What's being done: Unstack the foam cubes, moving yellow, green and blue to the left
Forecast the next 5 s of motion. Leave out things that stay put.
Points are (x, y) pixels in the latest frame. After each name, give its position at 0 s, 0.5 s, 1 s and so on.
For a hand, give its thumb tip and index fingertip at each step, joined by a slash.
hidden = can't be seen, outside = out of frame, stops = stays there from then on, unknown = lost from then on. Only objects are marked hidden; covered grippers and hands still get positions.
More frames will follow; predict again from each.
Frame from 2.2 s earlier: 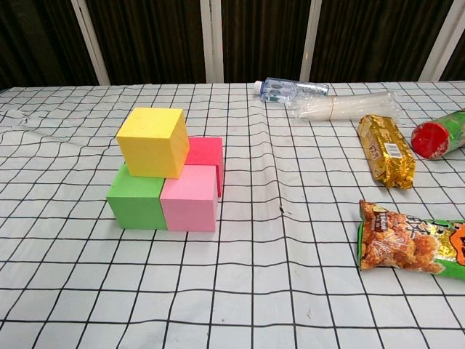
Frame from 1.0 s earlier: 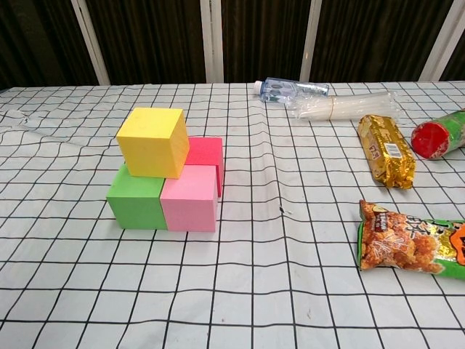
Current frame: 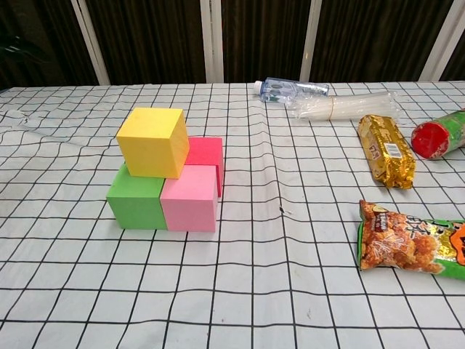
yellow foam cube: (153, 142) (153, 142) (154, 142) (132, 127) (64, 88) (1, 148) stops
blue foam cube: hidden hidden hidden (153, 164) (153, 164) (153, 164) (153, 164) (153, 164) (153, 164) (158, 164) (188, 159)
red foam cube: (198, 167) (198, 167) (198, 167) (198, 167) (198, 167) (198, 167) (198, 167) (198, 167) (198, 167) (202, 166) (231, 162)
five-fingered robot hand: (0, 120)/(45, 58) (66, 154)/(124, 86) (138, 167)/(190, 98) (121, 145)/(159, 100) (57, 108)/(92, 64) (23, 132)/(71, 68) (61, 149)/(113, 80) (78, 192)/(132, 122) (72, 211)/(133, 141) (85, 216)/(144, 148) (126, 214)/(179, 145)

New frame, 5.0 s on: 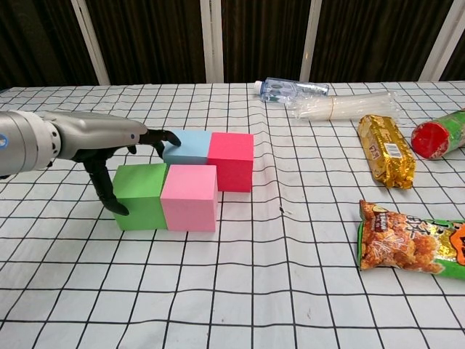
green foam cube: (140, 197) (129, 197) (82, 170) (44, 159) (40, 169) stops
blue foam cube: (187, 159) (191, 162) (191, 162) (191, 162) (191, 162) (191, 162) (191, 162) (190, 161) (173, 146) (113, 130) (96, 143)
pink foam cube: (190, 198) (190, 198) (190, 198) (190, 198) (190, 198) (190, 198) (196, 198) (207, 200) (209, 204) stops
five-fingered robot hand: (126, 213)/(179, 144) (120, 218)/(176, 147) (79, 186)/(132, 118) (61, 158)/(110, 93) (104, 163)/(147, 98) (150, 176)/(187, 111) (176, 181)/(210, 116) (190, 179)/(223, 117) (178, 161)/(203, 110) (122, 138)/(150, 78) (96, 119)/(128, 37)

